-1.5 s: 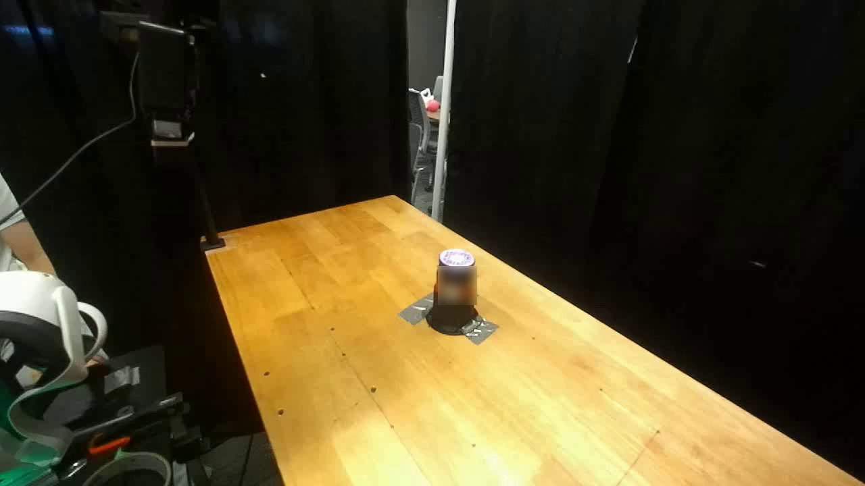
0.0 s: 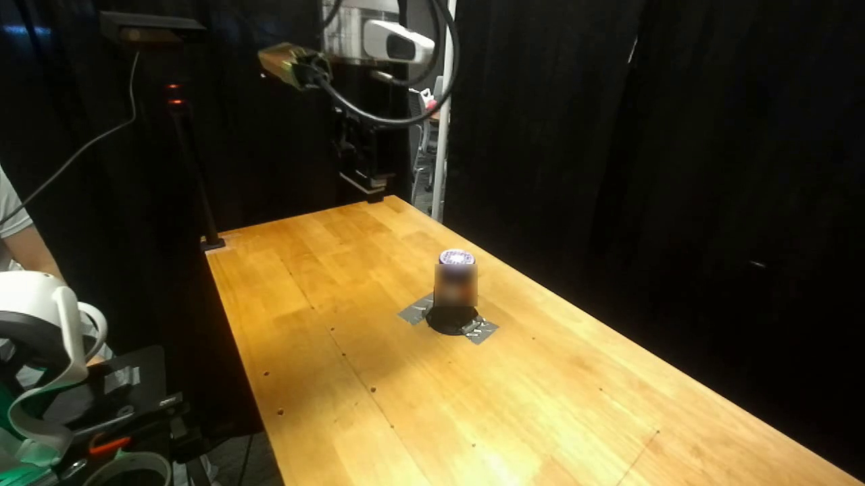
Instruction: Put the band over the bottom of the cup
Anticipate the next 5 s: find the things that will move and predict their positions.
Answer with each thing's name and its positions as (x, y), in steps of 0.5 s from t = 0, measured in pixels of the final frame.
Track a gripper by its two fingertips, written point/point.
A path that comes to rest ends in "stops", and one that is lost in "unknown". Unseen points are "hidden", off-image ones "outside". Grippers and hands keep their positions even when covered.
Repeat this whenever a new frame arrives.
thin rubber band: (362, 184) (412, 210) (441, 226) (465, 244) (474, 256) (466, 265) (452, 264) (435, 268) (432, 275) (436, 286) (443, 292)
gripper: (376, 201)/(351, 179) (427, 225)/(400, 203) (454, 243)/(428, 219) (477, 260)/(452, 235) (488, 272)/(465, 247) (474, 285)/(452, 258) (464, 283)/(445, 255) (445, 286)/(425, 254) (429, 292)/(408, 258) (437, 307)/(421, 278) (424, 305)/(419, 293)

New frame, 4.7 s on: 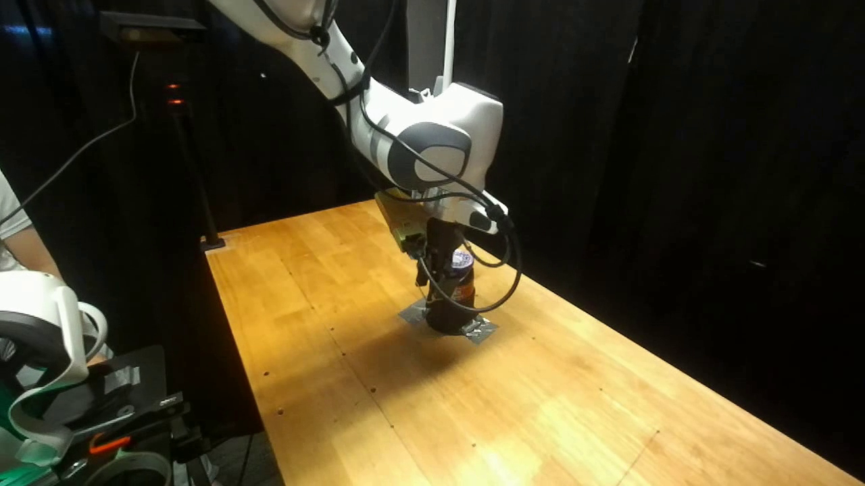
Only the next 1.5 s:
gripper: (431, 306)/(420, 285) (423, 297)/(422, 294) (421, 273)/(420, 269) (430, 264)/(429, 261)

